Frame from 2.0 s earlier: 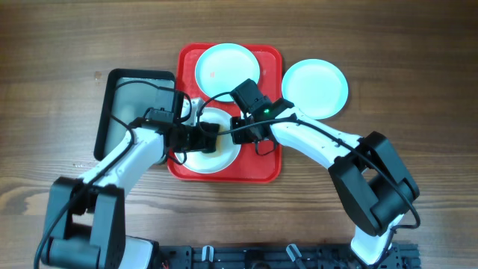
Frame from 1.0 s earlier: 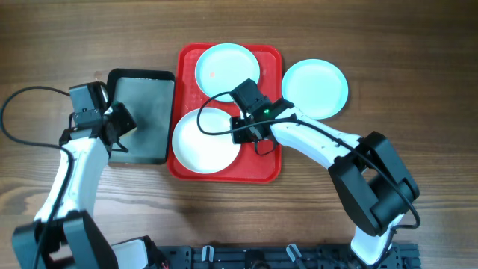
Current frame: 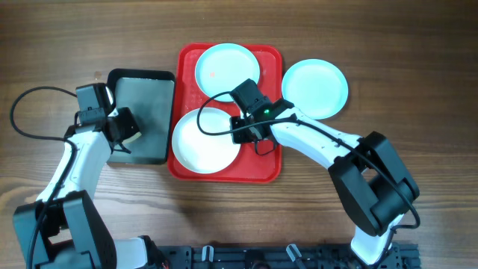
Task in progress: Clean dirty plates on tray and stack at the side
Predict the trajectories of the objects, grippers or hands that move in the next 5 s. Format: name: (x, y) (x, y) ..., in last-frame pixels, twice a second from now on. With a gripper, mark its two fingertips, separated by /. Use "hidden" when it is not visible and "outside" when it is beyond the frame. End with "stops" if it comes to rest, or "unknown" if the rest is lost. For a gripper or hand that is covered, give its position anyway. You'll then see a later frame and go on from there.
robot's left gripper: (124, 125)/(125, 125) (127, 125)/(127, 125) (127, 125)/(137, 122) (113, 116)/(140, 106) (109, 119)/(142, 107) stops
robot's right gripper: (239, 133)/(239, 133) (239, 133)/(239, 133) (236, 133)/(242, 133) (235, 133)/(241, 132) (237, 134)/(241, 134) (239, 135)/(240, 135) (236, 124)/(236, 124) (232, 122)/(236, 122) (229, 120)/(235, 119) (229, 127)/(235, 126) (228, 122)/(236, 120)

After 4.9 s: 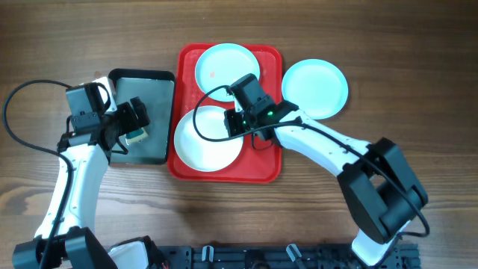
white plate: (208, 138) (208, 138) (208, 138) (208, 138) (208, 139) (206, 141) (206, 142) (208, 143) (206, 133) (198, 108) (191, 91)
robot's left gripper: (109, 120)/(143, 108) (109, 120)/(143, 108) (109, 120)/(143, 108) (109, 120)/(143, 108) (109, 120)/(143, 108) (109, 120)/(143, 108) (109, 120)/(143, 108) (109, 120)/(143, 108) (109, 120)/(143, 108) (105, 112)/(139, 100) (104, 109)/(139, 97)
robot's right gripper: (226, 122)/(235, 120) (230, 125)/(238, 123) (229, 120)/(238, 118) (234, 130)/(243, 128) (237, 135)/(242, 134) (239, 135)/(240, 135) (235, 133)/(235, 133) (237, 136)/(237, 136) (242, 126)/(243, 126) (231, 94)/(231, 94) (225, 82)/(225, 82)

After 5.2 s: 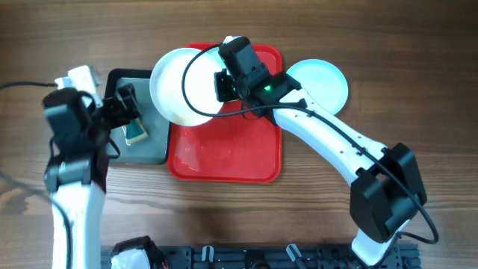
white plate: (188, 87) (157, 80) (135, 80) (130, 82) (136, 84) (142, 87) (152, 89) (190, 81) (262, 68) (317, 68) (320, 82)
robot's left gripper: (92, 99)/(130, 87) (75, 95)/(119, 84) (83, 99)/(124, 88) (94, 103)/(132, 92) (101, 108)/(137, 96) (101, 107)/(137, 95) (98, 102)/(135, 90) (97, 99)/(134, 88) (99, 103)/(135, 91) stops
robot's right gripper: (222, 78)/(223, 78) (191, 74)/(191, 74) (160, 79)/(161, 79) (155, 51)/(155, 50) (154, 48)/(154, 48) (166, 62)/(166, 62) (176, 73)/(177, 73) (210, 70)/(210, 70) (308, 61)/(308, 62) (357, 76)/(357, 76) (353, 87)/(353, 87)

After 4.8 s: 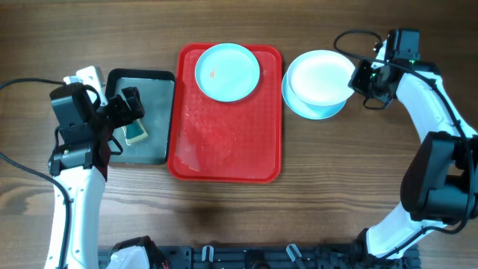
white plate: (321, 78) (317, 88) stops
light blue plate with orange stain: (227, 72) (227, 72) (227, 72) (227, 72) (227, 72) (227, 72) (228, 80) (230, 105) (224, 118) stops
robot's right gripper: (354, 84)/(354, 84) (349, 97)/(349, 97) (338, 101)/(348, 106) (293, 60)/(305, 61) (254, 68)/(267, 66) (250, 68)/(263, 66) (256, 71)/(256, 71) (260, 103)/(261, 103) (251, 119)/(255, 119) (246, 119)/(259, 119) (246, 120)/(261, 120)

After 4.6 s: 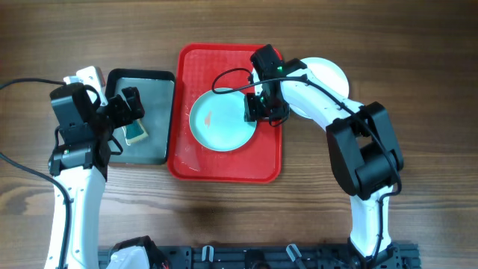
robot's left gripper: (99, 103)/(135, 91) (105, 105)/(140, 94) (117, 128)/(149, 115) (118, 122)/(147, 110) (116, 121)/(139, 111) (119, 123)/(141, 113) (122, 127)/(141, 116) (124, 127)/(140, 117) (124, 126)/(140, 117) (125, 130)/(138, 123) (132, 127)/(132, 127)

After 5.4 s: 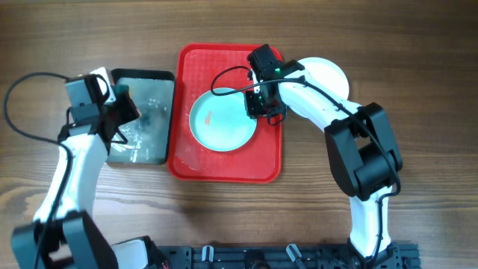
green and yellow sponge: (126, 102) (138, 104) (146, 111) (148, 122) stops
robot's left gripper: (126, 103)/(126, 103) (143, 99)/(143, 99) (144, 111)/(144, 111) (146, 122)/(146, 122) stops

